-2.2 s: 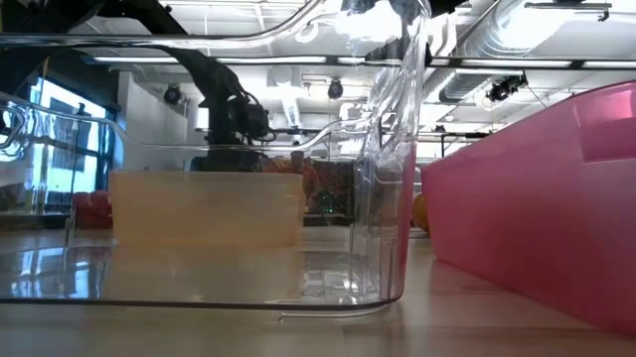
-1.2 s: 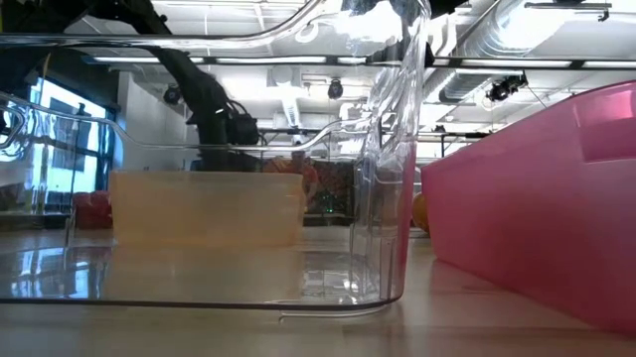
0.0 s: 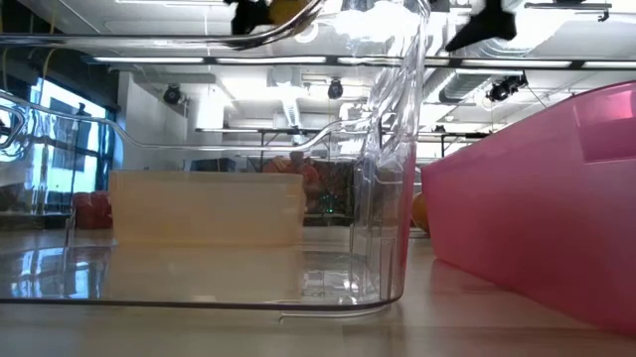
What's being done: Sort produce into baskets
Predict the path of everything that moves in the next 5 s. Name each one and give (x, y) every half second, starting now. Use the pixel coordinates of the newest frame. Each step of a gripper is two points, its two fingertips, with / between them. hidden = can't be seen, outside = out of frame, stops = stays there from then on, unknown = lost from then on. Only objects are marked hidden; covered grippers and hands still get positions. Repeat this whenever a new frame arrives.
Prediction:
yellow banana: (288, 8) hidden hidden (561, 61) hidden hidden hidden hidden hidden hidden hidden
robot's left gripper: (297, 22)/(301, 1) outside outside outside outside outside outside outside outside outside outside
robot's right gripper: (429, 4)/(446, 49) outside/(483, 16) outside/(486, 11) outside/(478, 16) outside/(478, 17) outside/(477, 21) stops

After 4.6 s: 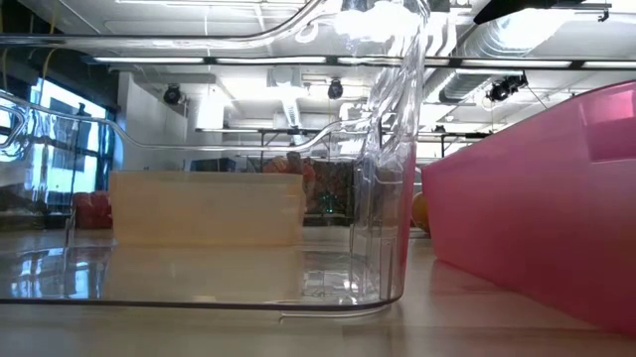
yellow lemon: hidden hidden hidden hidden hidden (563, 10) (564, 24) hidden hidden hidden hidden
robot's left gripper: outside outside outside outside (482, 10)/outside (580, 12)/outside (563, 30)/outside (463, 16)/outside (319, 42)/outside (279, 46)/outside (274, 84)/(283, 43)
robot's right gripper: outside/(475, 20) outside/(475, 20) outside/(476, 21) outside/(469, 14) outside outside outside outside outside (410, 55)/(448, 75) (468, 163)/(511, 168)

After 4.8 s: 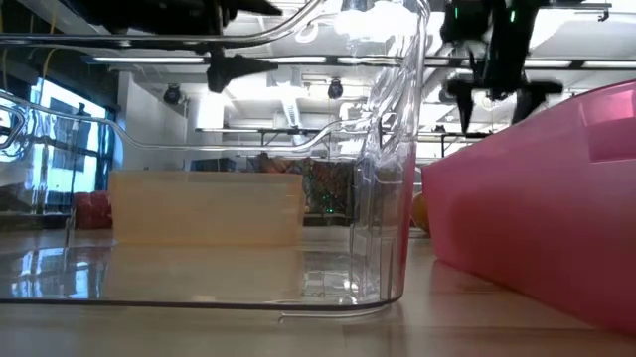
dark avocado: hidden hidden hidden hidden hidden hidden hidden (407, 105) (324, 92) (268, 118) (236, 181)
robot's left gripper: (278, 69)/(282, 21) (272, 81)/(280, 41) (255, 96)/(259, 61) (253, 96)/(256, 62) (253, 96)/(256, 61) (253, 96)/(256, 60) (256, 74)/(254, 36) (254, 48)/(254, 15) (268, 30)/outside outside outside
robot's right gripper: (465, 134)/(508, 135) (485, 174)/(531, 178) (514, 160)/(565, 164) (528, 185)/(581, 189) (522, 210)/(568, 225) (534, 213)/(576, 224) (525, 163)/(538, 169) (408, 91)/(414, 102) (324, 87)/(328, 106) (259, 82)/(269, 101) (250, 47)/(272, 80)

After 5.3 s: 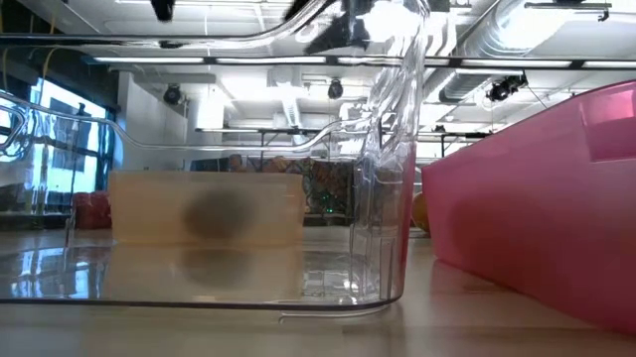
dark avocado: (219, 214) (234, 214) (237, 214) (237, 214) (237, 214) (237, 214) (237, 214) (237, 214) (237, 214) (243, 214) (251, 213)
reddish-brown round produce: hidden hidden hidden hidden hidden hidden (196, 101) (201, 122) (211, 156) (207, 179) (201, 198)
robot's left gripper: outside (184, 128)/(212, 102) (144, 189)/(179, 188) (138, 188)/(175, 190) (135, 194)/(173, 196) (138, 211)/(174, 215) (197, 123)/(220, 112) (217, 148)/(241, 128) (225, 181)/(249, 161) (245, 172)/(266, 145) (207, 104)/(212, 58)
robot's right gripper: (287, 22)/(305, 50) (346, 34)/(364, 61) (339, 45)/(358, 74) (339, 39)/(357, 71) (340, 42)/(358, 72) (340, 43)/(358, 72) (341, 46)/(359, 73) (343, 51)/(362, 76) (343, 50)/(362, 76) (343, 50)/(362, 76) (346, 55)/(365, 80)

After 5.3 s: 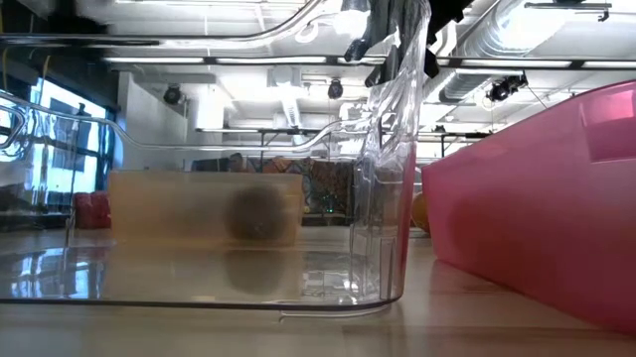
reddish-brown round produce: hidden hidden hidden hidden (8, 24) (158, 69) (180, 144) (176, 199) (178, 211) stops
robot's left gripper: (105, 74)/(102, 13) outside outside outside outside (186, 93)/(201, 69) (200, 152)/(213, 147) (204, 147)/(222, 135) (233, 86)/(256, 75) (248, 101)/(273, 78) (247, 75)/(266, 52)
robot's right gripper: (349, 59)/(368, 83) (349, 59)/(368, 83) (349, 59)/(368, 83) (349, 59)/(368, 83) (349, 60)/(368, 83) (349, 62)/(370, 84) (349, 61)/(370, 84) (346, 56)/(369, 83) (389, 99)/(415, 113) (442, 150)/(469, 158) (464, 176)/(494, 182)

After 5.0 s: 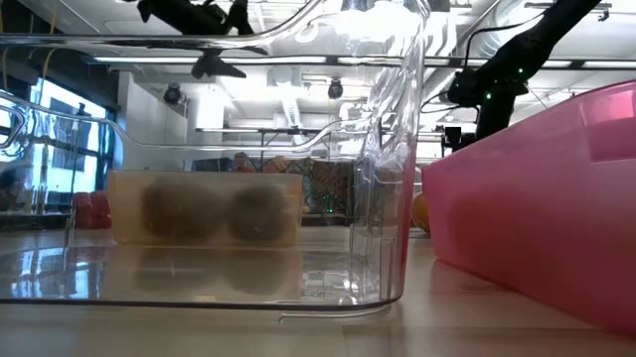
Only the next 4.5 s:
robot's left gripper: (247, 75)/(266, 52) (240, 72)/(259, 54) (239, 73)/(259, 56) (239, 73)/(258, 56) (239, 74)/(259, 55) (241, 74)/(260, 55) (239, 77)/(257, 61) (237, 81)/(255, 67) stops
robot's right gripper: (464, 176)/(494, 182) (467, 191)/(497, 194) (458, 193)/(488, 199) (433, 184)/(462, 194) (481, 157)/(518, 163) (490, 180)/(526, 182) (486, 210)/(521, 210) (484, 214)/(520, 214) (486, 207)/(521, 208) (481, 208)/(524, 210)

